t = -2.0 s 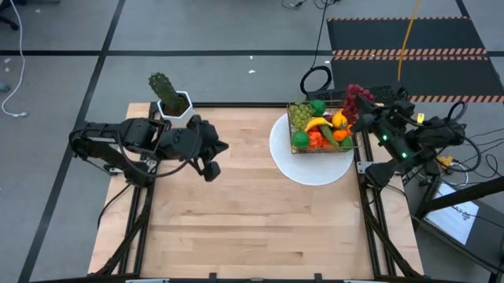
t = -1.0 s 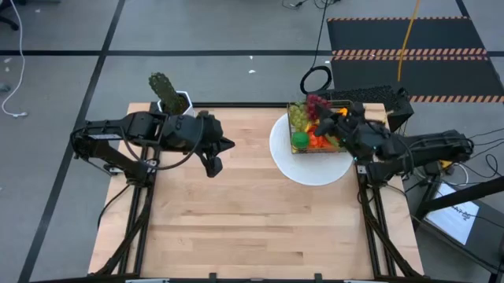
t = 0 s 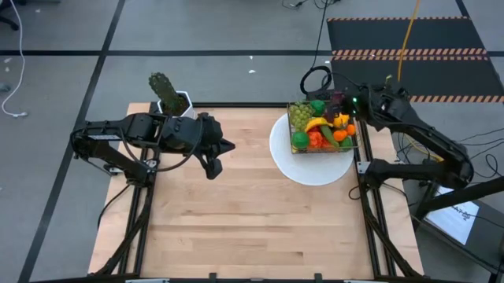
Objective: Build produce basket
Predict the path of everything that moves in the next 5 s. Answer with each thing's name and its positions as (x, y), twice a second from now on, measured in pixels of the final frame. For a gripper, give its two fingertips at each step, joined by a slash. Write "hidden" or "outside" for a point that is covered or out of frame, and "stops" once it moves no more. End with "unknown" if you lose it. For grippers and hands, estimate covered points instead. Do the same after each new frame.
red grape bunch: (333, 107) (331, 105) (328, 116) hidden hidden hidden hidden (324, 129) stops
robot's left gripper: (235, 146)/(235, 147) (236, 146)/(236, 147) (235, 149)/(235, 150) (234, 148)/(235, 149) (229, 144)/(230, 146) (226, 145)/(226, 145) (222, 156)/(222, 156) (222, 158)/(222, 159) (217, 158)/(217, 158) (217, 157)/(217, 157) (210, 158)/(210, 158)
robot's right gripper: (342, 101)/(342, 101) (334, 97)/(334, 97) (324, 112)/(324, 112) (324, 129)/(327, 129) (314, 125)/(320, 122) (296, 135)/(297, 135) (298, 160)/(298, 160) (306, 167)/(306, 167) (311, 169)/(311, 169) (315, 168)/(315, 168) (315, 171)/(315, 171)

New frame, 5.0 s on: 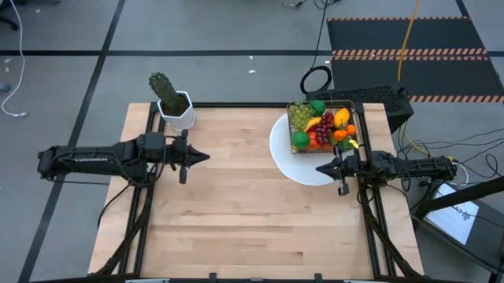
robot's left gripper: (210, 158)/(210, 158) (208, 164)/(208, 164) (204, 163)/(204, 163) (198, 162)/(198, 162) stops

